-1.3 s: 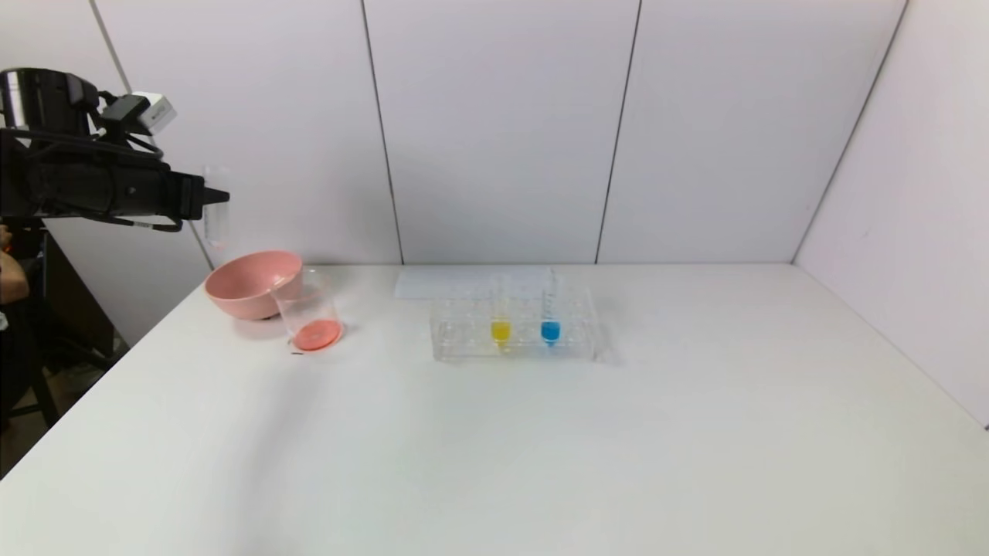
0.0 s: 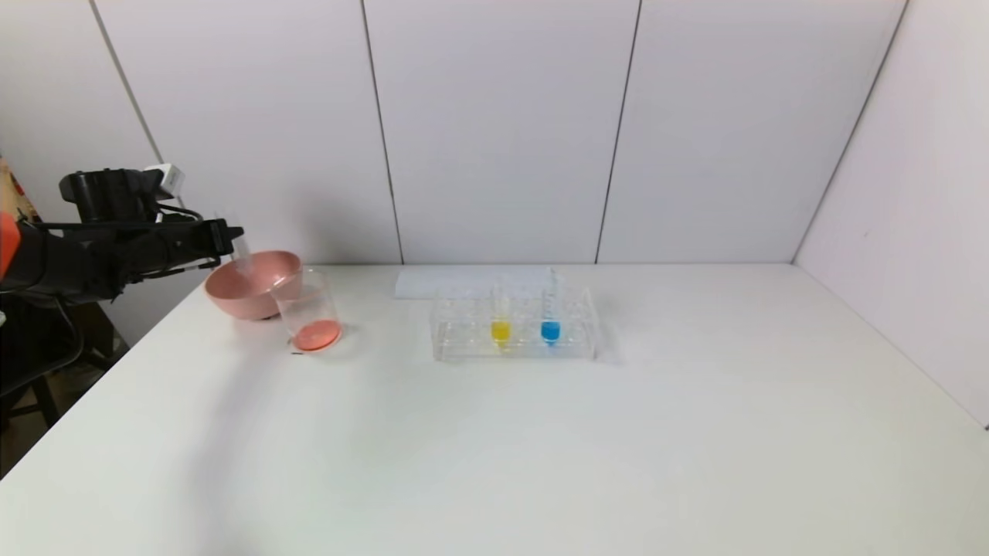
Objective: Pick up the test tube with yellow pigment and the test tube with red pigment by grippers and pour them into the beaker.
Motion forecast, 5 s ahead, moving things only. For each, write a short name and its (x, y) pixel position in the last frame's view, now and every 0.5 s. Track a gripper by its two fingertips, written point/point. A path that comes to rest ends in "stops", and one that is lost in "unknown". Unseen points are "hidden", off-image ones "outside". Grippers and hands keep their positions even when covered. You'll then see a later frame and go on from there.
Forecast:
empty clear test tube: (238, 247) (238, 252) (239, 257) (240, 261) (243, 264) (265, 285) stops
robot's left gripper: (226, 235)/(238, 233) (230, 246)/(242, 244) (229, 251)/(240, 250) (229, 251)/(240, 249) (227, 250)/(239, 248) (214, 251)/(253, 244) (205, 245)/(256, 238) (188, 226)/(244, 219) (160, 202)/(226, 197) (144, 192)/(219, 192) (200, 208)/(271, 221)

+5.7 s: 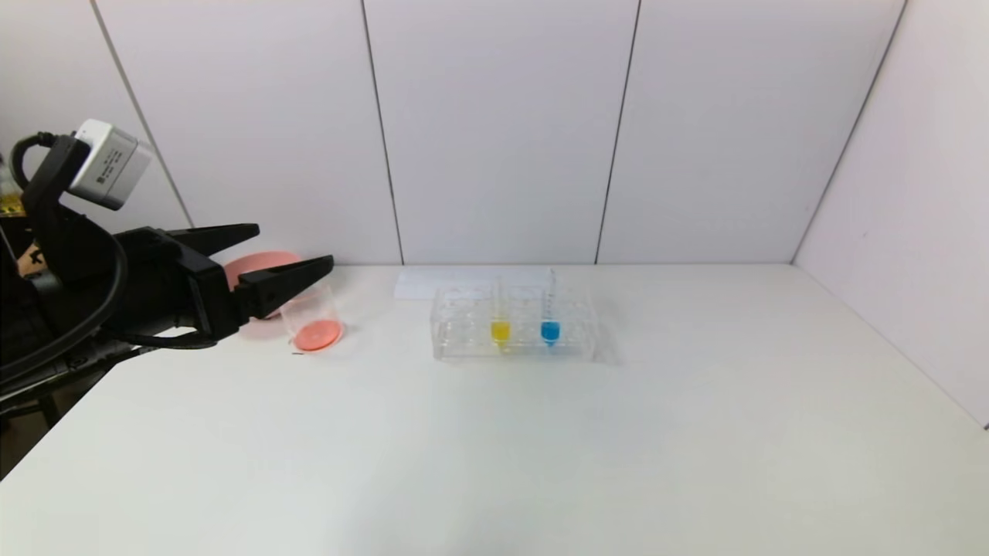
robot's left gripper: (257, 234)/(323, 262) (313, 243)/(374, 272) (363, 249)/(421, 276) (405, 248)/(466, 269) (443, 264)/(503, 285) (467, 275)/(527, 295) (466, 282)/(526, 300) stops

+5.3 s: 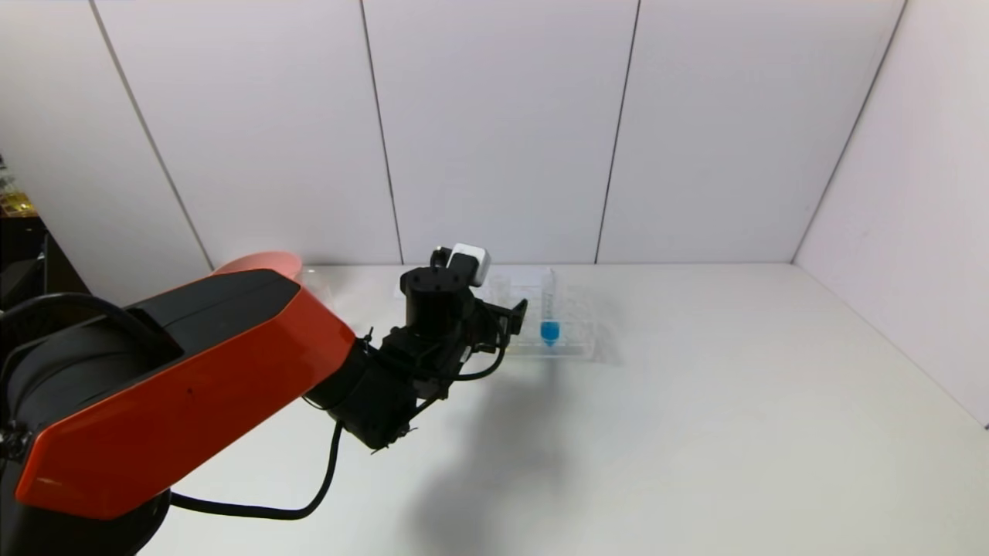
test tube with yellow pigment: (501, 314) (501, 314) (501, 314) (500, 301) (497, 288) (493, 274) (487, 263) (444, 240) (392, 218) (344, 206) (296, 203)
robot's left gripper: (469, 290)/(522, 304) (489, 295)/(503, 299) (489, 294)/(503, 297) (488, 284)/(502, 288) (487, 270)/(501, 273) (488, 258)/(503, 262) (485, 248)/(500, 253) (441, 223)/(457, 227) (383, 197)/(400, 200) (334, 188)/(351, 191) (281, 186)/(299, 188)

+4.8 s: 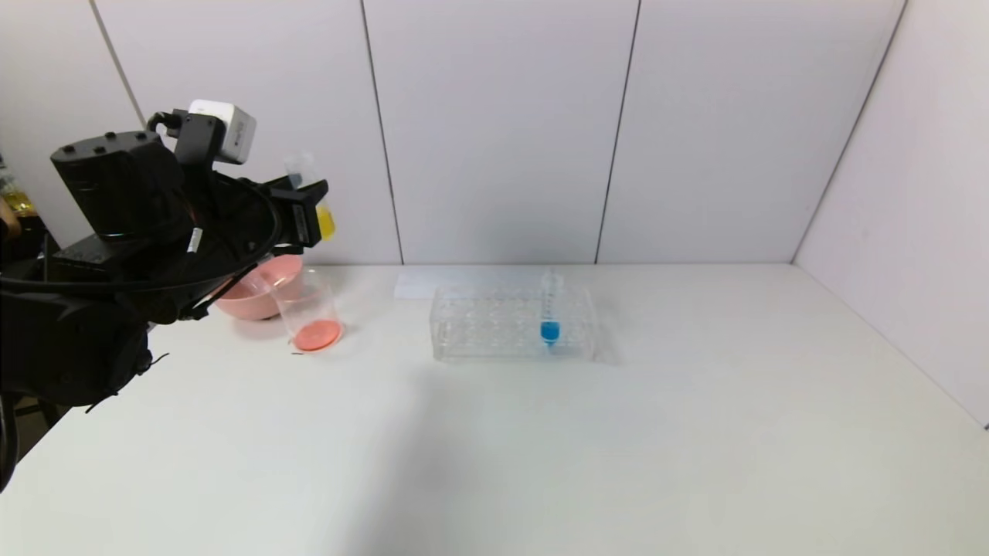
test tube with yellow pigment: (314, 201) (269, 207) (238, 215) (223, 227) (226, 235) (234, 244) (241, 256) (243, 268) (243, 274) (239, 276) (231, 277)
robot's left gripper: (301, 184)/(318, 186) (257, 190)/(274, 192) (224, 200)/(241, 202) (211, 213)/(228, 215) (214, 220)/(231, 222) (222, 227)/(238, 229) (232, 240)/(247, 244) (236, 252)/(250, 258) (243, 258)/(256, 265) (241, 260)/(253, 268) (230, 262)/(241, 271)

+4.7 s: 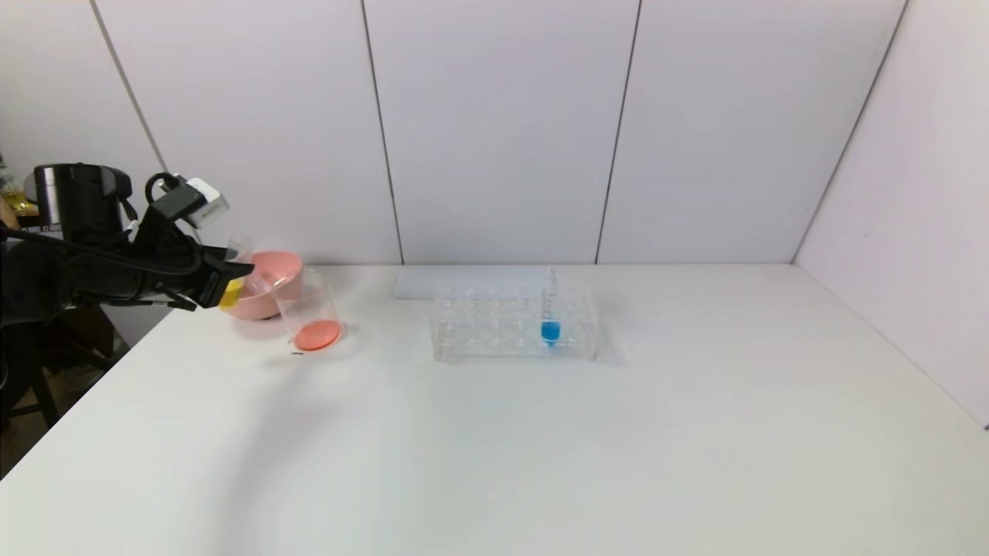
test tube with yellow pigment: (235, 275) (228, 278) (221, 279) (223, 277) (223, 279) (213, 278) (208, 279) (210, 276) (212, 276) (217, 277) (223, 278)
robot's left gripper: (235, 259)/(247, 267) (229, 264)/(240, 272) (225, 263)/(235, 273) (229, 261)/(238, 272) (230, 265)/(236, 277) (222, 265)/(227, 277) (219, 266)/(222, 279) (222, 265)/(224, 278) (224, 265)/(226, 278) (233, 265)/(234, 279) (238, 268)/(238, 281)

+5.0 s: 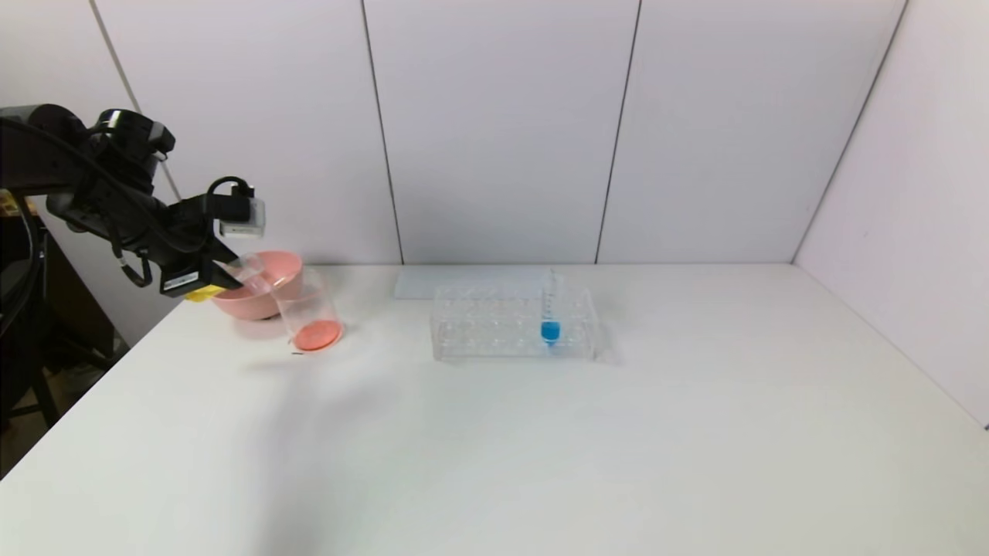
test tube with yellow pigment: (223, 278) (230, 278) (233, 281) (236, 282) (239, 283) (246, 282) (254, 279) (260, 276) stops
robot's left gripper: (238, 268)/(238, 281) (244, 269)/(244, 283) (247, 272)/(246, 286) (246, 274)/(245, 287) (247, 275)/(246, 289) (252, 276)/(250, 290) (255, 273)/(253, 287) (257, 271)/(256, 285) (260, 271)/(258, 285) (255, 272)/(252, 286) (249, 270)/(246, 285)

